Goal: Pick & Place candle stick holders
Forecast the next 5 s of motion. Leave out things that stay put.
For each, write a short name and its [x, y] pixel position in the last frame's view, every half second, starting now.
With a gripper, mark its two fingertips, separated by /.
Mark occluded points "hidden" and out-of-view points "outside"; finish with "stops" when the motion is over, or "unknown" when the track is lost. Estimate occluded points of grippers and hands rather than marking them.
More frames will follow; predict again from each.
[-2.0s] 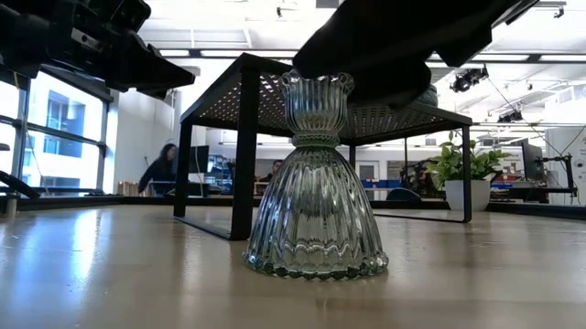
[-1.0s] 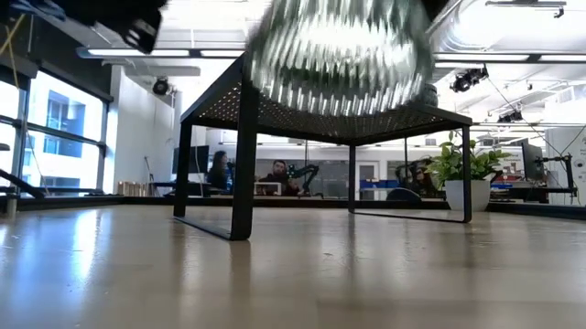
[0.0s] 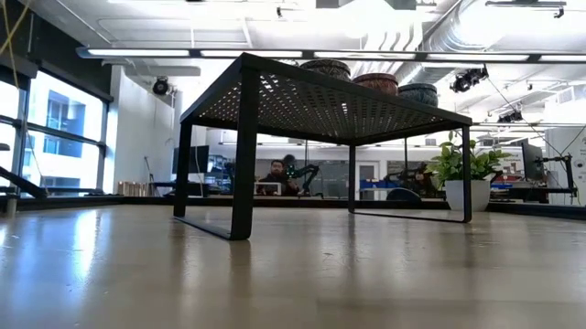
ribbed glass candlestick holder: hidden hidden hidden hidden hidden [224, 57] [230, 66] [234, 73] stops
robot's left gripper: outside outside outside outside outside [249, 45]/[249, 36] [252, 67]/[253, 61] [254, 71]/[254, 64] [253, 79]/[254, 69] [254, 65]/[255, 50] [256, 17]/[252, 1]

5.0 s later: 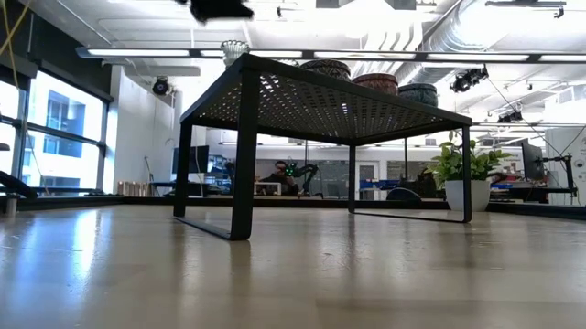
robot's left gripper: [256, 17]/[252, 1] outside outside outside outside outside outside outside outside outside outside

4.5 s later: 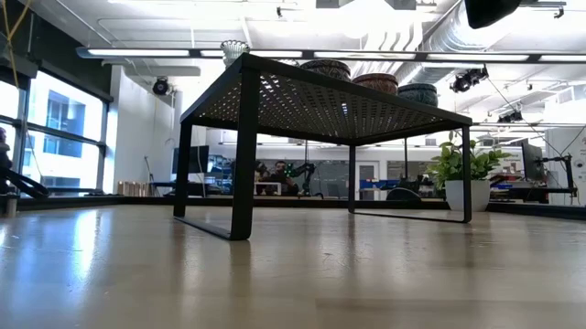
dark patterned candle tin: hidden hidden hidden hidden [218, 32] [252, 52] [256, 60] stops
robot's left gripper: outside outside outside [101, 12]/outside [235, 63]/[240, 37] [258, 69]/[270, 47] [266, 85]/[277, 67] [264, 85]/[272, 69] [278, 63]/[285, 42] outside [131, 4]/[131, 3]

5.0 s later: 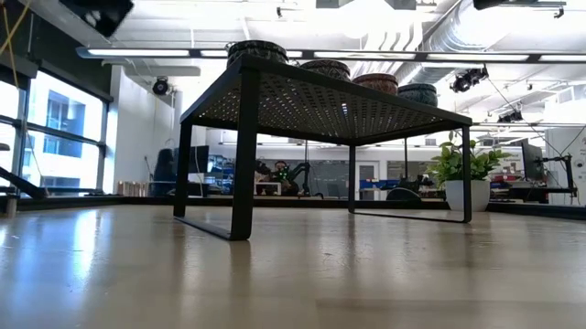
robot's left gripper: [131, 4]/[131, 3] [153, 24]/[152, 24] [153, 63]/[153, 63] [155, 84]/[155, 84] [157, 89]/[157, 89] stops
robot's right gripper: outside [460, 6]/[460, 6] [456, 46]/[456, 46] [450, 64]/[450, 64] [446, 95]/[446, 95] stops

